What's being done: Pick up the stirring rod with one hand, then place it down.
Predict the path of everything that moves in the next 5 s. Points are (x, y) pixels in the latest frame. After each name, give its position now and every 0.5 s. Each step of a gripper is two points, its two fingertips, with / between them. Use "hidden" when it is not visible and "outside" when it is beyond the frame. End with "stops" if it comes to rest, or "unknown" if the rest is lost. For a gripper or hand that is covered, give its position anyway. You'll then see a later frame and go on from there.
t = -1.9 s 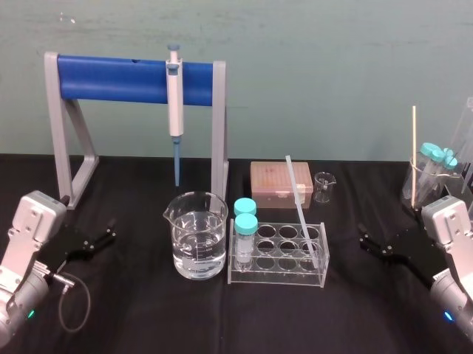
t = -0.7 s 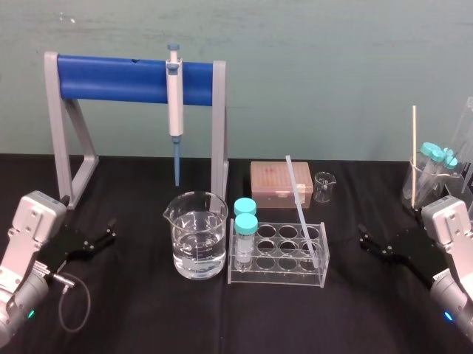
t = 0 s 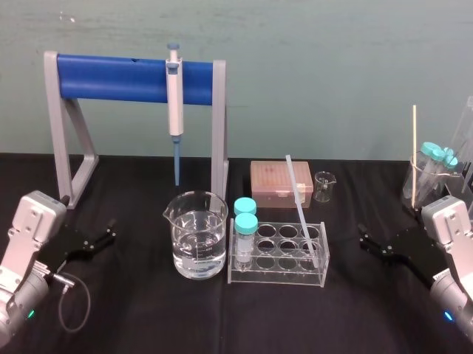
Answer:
robot's right gripper: (361, 223)/(401, 203) (361, 223)/(401, 203) (361, 221)/(402, 200) (353, 207)/(394, 183) (335, 193)/(373, 166) (317, 186)/(350, 159) (308, 174)/(338, 151) (296, 177)/(323, 155) (284, 181)/(308, 161) (277, 184)/(300, 164) (277, 184)/(300, 164)

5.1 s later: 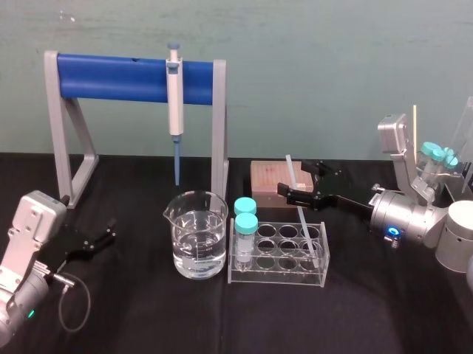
translucent white stirring rod: (301, 212) (301, 212) (303, 209) (307, 210) (307, 208) (305, 183) (299, 161) (305, 158) (311, 154) stops
robot's right gripper: (277, 184)/(300, 164) (278, 183)/(299, 164) (284, 178)/(294, 169) (290, 175)/(292, 173) (290, 173)/(292, 171) (287, 151)/(290, 149) (283, 129)/(285, 127) (286, 121)/(289, 118) (297, 119)/(300, 116) (302, 125)/(305, 122) (301, 124)/(305, 121)

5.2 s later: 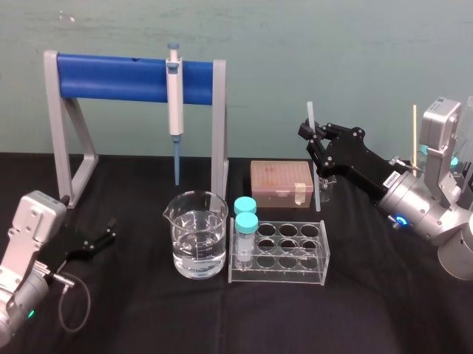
translucent white stirring rod: (315, 156) (315, 156) (315, 156) (315, 156) (315, 156) (315, 156) (311, 163) (308, 170) (305, 176) (302, 183) (299, 190)
robot's right gripper: (301, 124)/(304, 121) (301, 124)/(304, 121) (301, 124)/(304, 121) (301, 124)/(304, 121) (301, 124)/(304, 121) (301, 124)/(304, 121) (300, 125)/(303, 122) (290, 135)/(293, 133) (289, 144)/(292, 142) (285, 152)/(287, 149) (283, 160)/(286, 157)

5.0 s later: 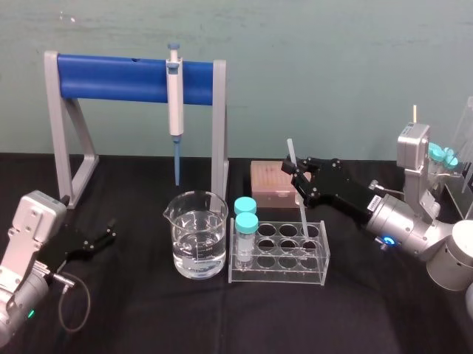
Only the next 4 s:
translucent white stirring rod: (299, 190) (300, 199) (300, 206) (300, 207) (300, 208) (298, 211) stops
robot's right gripper: (283, 160)/(286, 157) (282, 170)/(285, 167) (282, 177)/(284, 175) (282, 179)/(285, 176) (279, 180)/(285, 174) (272, 185)/(290, 167) (270, 189)/(293, 165) (284, 162)/(315, 136) (314, 158)/(350, 145)

